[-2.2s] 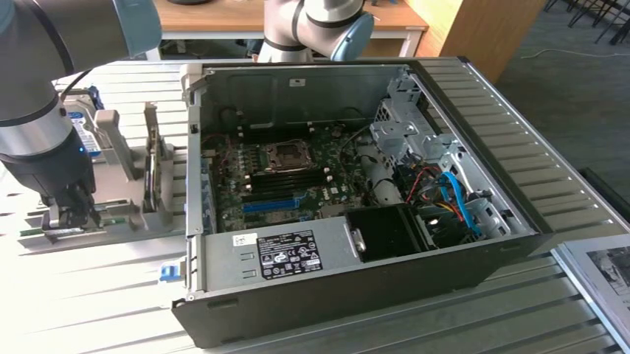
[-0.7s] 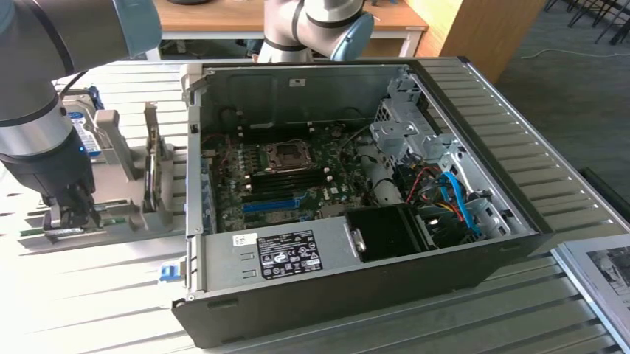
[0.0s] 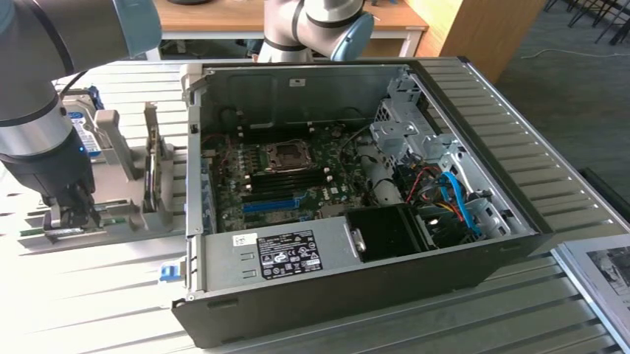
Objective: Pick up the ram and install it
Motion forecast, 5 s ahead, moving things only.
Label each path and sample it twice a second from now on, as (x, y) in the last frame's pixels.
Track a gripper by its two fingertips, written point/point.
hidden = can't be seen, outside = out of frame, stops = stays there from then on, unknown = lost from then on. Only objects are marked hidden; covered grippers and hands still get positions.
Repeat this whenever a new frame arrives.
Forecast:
green RAM stick: (74, 229) (74, 228) (74, 228) (73, 226) (72, 224) (70, 222) (68, 219) (65, 217) (63, 214) (60, 211) (58, 208)
black two-finger gripper: (90, 227)/(91, 223) (89, 227)/(90, 223) (88, 226)/(89, 222) (88, 224)/(89, 221) (86, 223)/(87, 219) (85, 220)/(86, 216) (83, 217)/(84, 214) (81, 214)/(82, 211) (79, 211)/(80, 207) (76, 209)/(77, 205) (73, 205)/(75, 201)

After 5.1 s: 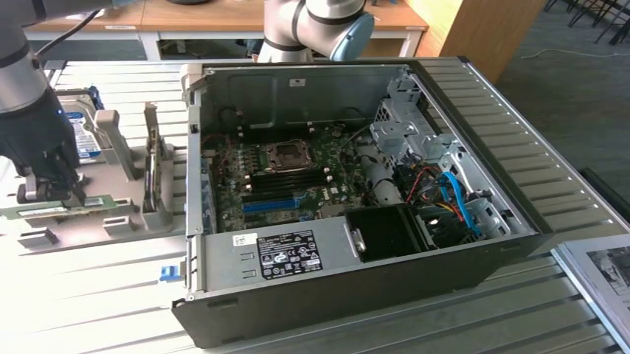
green RAM stick: (57, 207) (55, 205) (53, 203) (52, 201) (50, 199) (48, 198) (47, 195) (45, 193) (44, 192) (42, 189) (41, 187)
black two-finger gripper: (73, 205)/(75, 201) (71, 202)/(73, 198) (69, 200)/(71, 196) (67, 198)/(69, 194) (66, 196)/(68, 193) (65, 195)/(67, 191) (64, 192)/(66, 188) (62, 191)/(64, 187) (60, 189)/(62, 185) (59, 186)/(61, 182) (57, 184)/(59, 180)

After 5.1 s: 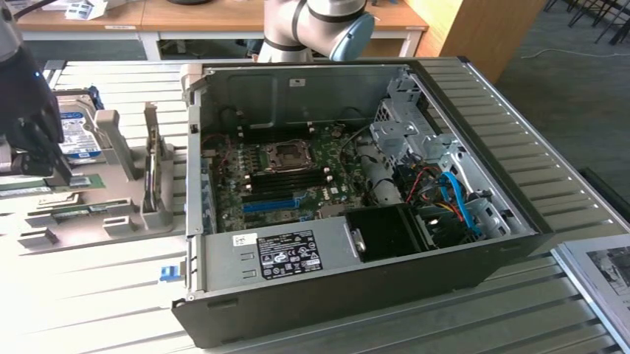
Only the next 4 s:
green RAM stick: (40, 187) (39, 185) (37, 183) (35, 181) (34, 179) (32, 177) (31, 176) (30, 175) (28, 172)
black two-finger gripper: (57, 184)/(59, 180) (55, 182)/(57, 178) (53, 180)/(55, 176) (52, 178)/(54, 174) (50, 176)/(52, 172) (49, 175)/(51, 171) (48, 173)/(50, 169) (47, 171)/(49, 167) (44, 168)/(46, 164)

